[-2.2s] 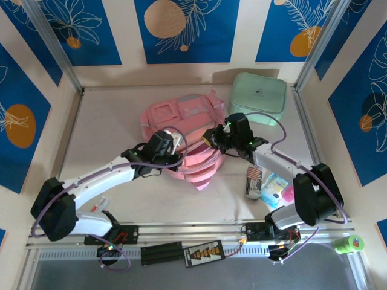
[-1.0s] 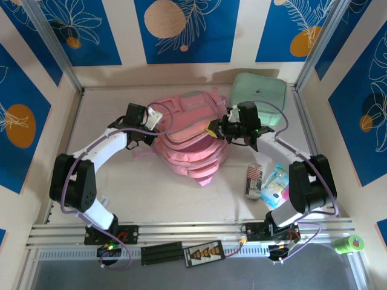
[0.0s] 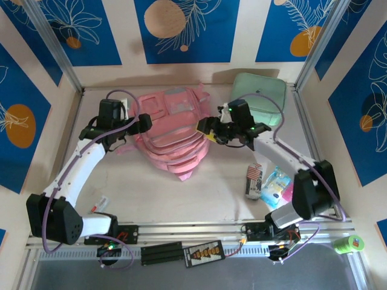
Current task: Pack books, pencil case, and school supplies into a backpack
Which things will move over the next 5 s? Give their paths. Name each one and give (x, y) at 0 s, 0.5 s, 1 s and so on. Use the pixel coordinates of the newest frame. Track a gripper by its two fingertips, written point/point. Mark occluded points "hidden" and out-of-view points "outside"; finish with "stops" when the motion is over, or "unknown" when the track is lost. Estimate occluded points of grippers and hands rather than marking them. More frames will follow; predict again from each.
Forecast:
flag-print pencil case: (254, 182) (254, 182) (253, 182) (248, 179) (238, 172) (232, 168) (233, 166) (235, 163) (235, 159) (233, 157) (232, 157)
robot's left gripper: (125, 125)/(145, 118) (124, 131)/(143, 123) (129, 130)/(147, 123) (131, 130)/(148, 124) (131, 131)/(149, 125) (133, 133)/(150, 127) (147, 136)/(165, 133) (165, 135)/(179, 145) (166, 132)/(175, 143) (167, 133)/(174, 143) (172, 132)/(173, 133)
robot's right gripper: (200, 125)/(209, 132) (244, 150)/(261, 160) (252, 165)/(270, 175) (245, 170)/(258, 175) (228, 158)/(244, 163) (228, 166)/(243, 170) (230, 165)/(242, 169) (234, 158)/(245, 164) (232, 154)/(242, 161) stops

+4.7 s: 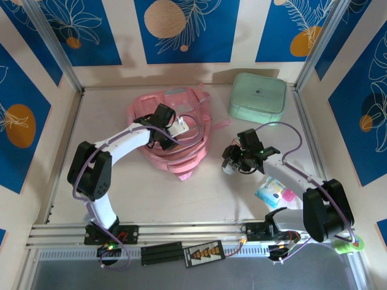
pink backpack: (172, 128) (172, 128) (177, 133) (183, 135) (186, 136) stops
flag-print pencil case: (233, 157) (232, 156) (229, 151) (206, 140) (192, 132) hidden hidden hidden hidden hidden hidden
robot's left gripper: (168, 133)/(173, 141) (173, 133)/(173, 133) (175, 127)/(175, 127) (180, 115)/(181, 115) (183, 112)/(183, 112) (184, 112)/(184, 112) (184, 112)/(184, 112) (185, 114)/(185, 114) (196, 129)/(205, 132) (158, 136)/(171, 132) (159, 144)/(165, 140)
robot's right gripper: (231, 152)/(241, 159) (230, 152)/(240, 159) (226, 146)/(235, 153) (196, 132)/(204, 140) (187, 125)/(197, 136) (188, 135)/(194, 141) (184, 133)/(186, 136) (191, 133)/(194, 138) (232, 137)/(239, 148) (224, 145)/(236, 155) (213, 143)/(223, 150)

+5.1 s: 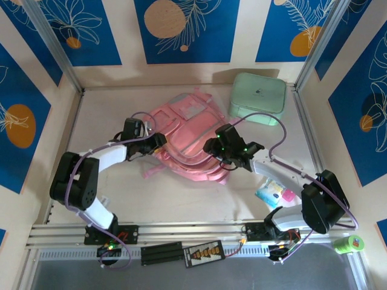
pink backpack: (187, 137) (184, 134) (181, 132) (182, 132) (187, 131) (189, 130) (189, 129) (189, 127) stops
robot's left gripper: (160, 144)/(165, 139) (163, 139)/(163, 139) (157, 139)/(157, 138) (158, 139)/(158, 139) (165, 140)/(166, 139) (169, 139)/(169, 139) (169, 138)/(170, 138) (171, 137)/(171, 137) stops
robot's right gripper: (211, 143)/(221, 149) (210, 146)/(215, 150) (207, 134)/(216, 138) (186, 149)/(195, 150) (171, 147)/(178, 148) (175, 145)/(181, 146) (176, 142)/(183, 144) (179, 140)/(186, 141) (185, 142)/(188, 143) (200, 148)/(205, 149) (196, 148)/(203, 149)

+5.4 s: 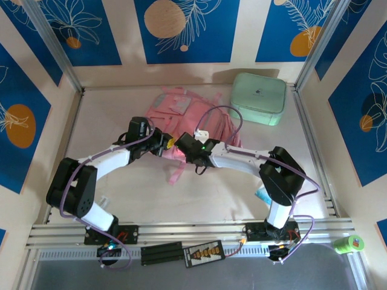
pink backpack: (192, 127) (191, 127) (189, 126) (180, 128) (171, 129) (167, 129) (167, 129) (167, 129) (167, 129) (168, 130) (175, 131)
robot's left gripper: (173, 138)/(173, 138) (172, 139)/(172, 139) (169, 141)/(170, 137) (149, 144)/(155, 135) (146, 152)/(151, 144) (147, 146)/(150, 142) (148, 144)/(148, 144) (149, 143)/(149, 143) stops
robot's right gripper: (199, 149)/(202, 149) (212, 149)/(213, 149) (212, 147)/(212, 147) (179, 150)/(179, 150) (163, 149)/(163, 149) (163, 150)/(163, 150) (163, 151)/(164, 151) (160, 151)/(165, 149) (162, 152)/(165, 151) (174, 151)/(174, 151) (198, 145)/(199, 145)

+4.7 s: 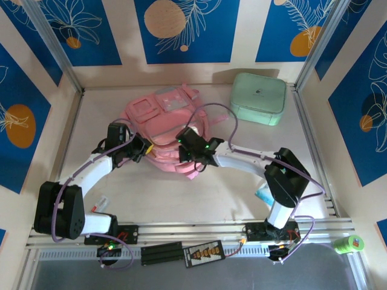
pink backpack: (169, 130) (179, 132) (184, 135) stops
robot's left gripper: (150, 143)/(150, 143) (151, 139)/(152, 137) (133, 134)/(141, 128) (146, 148)/(150, 142) (150, 145)/(151, 144) (149, 142)/(149, 142) (147, 141)/(147, 141) (147, 143)/(147, 143) (152, 143)/(152, 143) stops
robot's right gripper: (190, 147)/(190, 147) (194, 153)/(195, 153) (170, 155)/(171, 155) (166, 153)/(166, 153) (167, 154)/(167, 154) (187, 159)/(188, 159) (202, 153)/(202, 153) (216, 140)/(216, 140) (224, 133)/(224, 133) (224, 129)/(236, 133) (201, 133)/(215, 137)

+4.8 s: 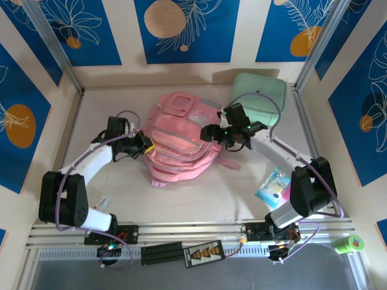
robot's left gripper: (152, 144)/(152, 144) (152, 144)/(152, 144) (152, 144)/(152, 144) (152, 144)/(152, 144) (152, 144)/(152, 144) (152, 144)/(152, 144) (149, 146)/(149, 146) (146, 151)/(151, 145) (157, 152)/(170, 149) (176, 156)/(184, 158) (180, 160)/(186, 162)
robot's right gripper: (206, 133)/(220, 136) (198, 131)/(212, 135) (192, 138)/(206, 140) (195, 152)/(206, 151) (202, 151)/(206, 150) (202, 153)/(202, 153) (190, 160)/(190, 160) (186, 159)/(196, 158) (205, 142)/(214, 146) (200, 143)/(205, 147) (198, 144)/(202, 147)

